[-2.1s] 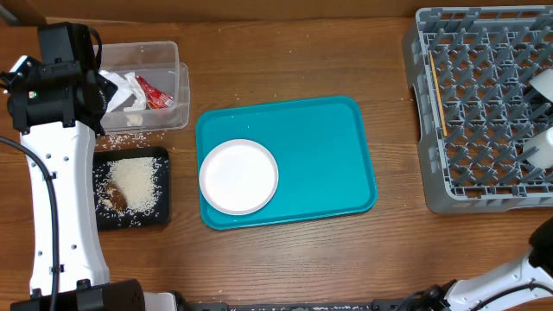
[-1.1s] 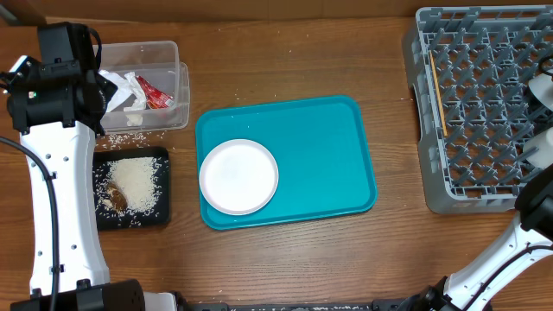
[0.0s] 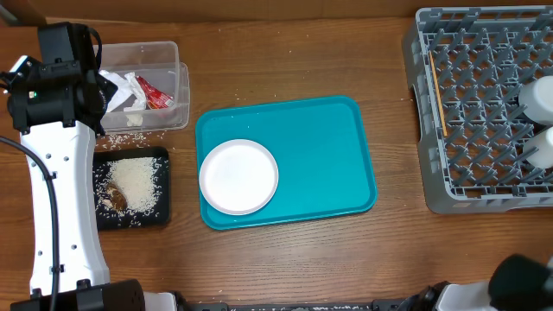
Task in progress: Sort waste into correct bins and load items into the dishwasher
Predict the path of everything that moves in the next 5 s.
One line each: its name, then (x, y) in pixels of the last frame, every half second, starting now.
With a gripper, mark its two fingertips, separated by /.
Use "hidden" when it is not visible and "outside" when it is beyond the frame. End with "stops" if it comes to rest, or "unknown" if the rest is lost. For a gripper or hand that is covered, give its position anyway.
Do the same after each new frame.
white round plate: (239, 176) (239, 176) (239, 176) (239, 176) (246, 169) (364, 96) (480, 27) (480, 39) (476, 46) stops
robot's right gripper: outside (342, 122)/(364, 127) (279, 174)/(303, 175) (269, 177)/(284, 179) (283, 179)/(283, 179) (419, 71)/(419, 71) (534, 38)/(534, 38) (534, 50)/(534, 50) (518, 58)/(518, 58) (487, 29)/(541, 42) (446, 93)/(508, 108)

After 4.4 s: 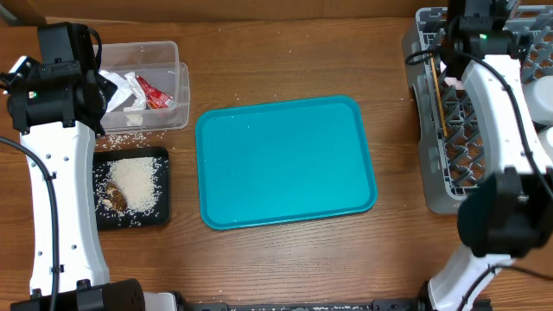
robot's right gripper: (478, 40)/(527, 51) (456, 75)/(520, 92) (458, 203)/(518, 212) (441, 215)/(496, 217) (446, 213)/(502, 216) (429, 202)/(482, 197) (394, 182)/(439, 166) (392, 178)/(435, 167) (410, 173)/(455, 175) stops

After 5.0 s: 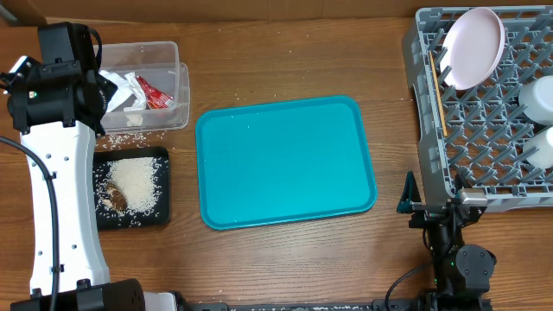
robot's left gripper: (56, 137)/(88, 94) (56, 137)/(88, 94) (57, 137)/(88, 94) (33, 144)/(64, 92) (59, 205)/(104, 166) (126, 183)/(168, 165) (164, 183)/(204, 181) (160, 188)/(199, 182) (152, 183)/(197, 182) stops

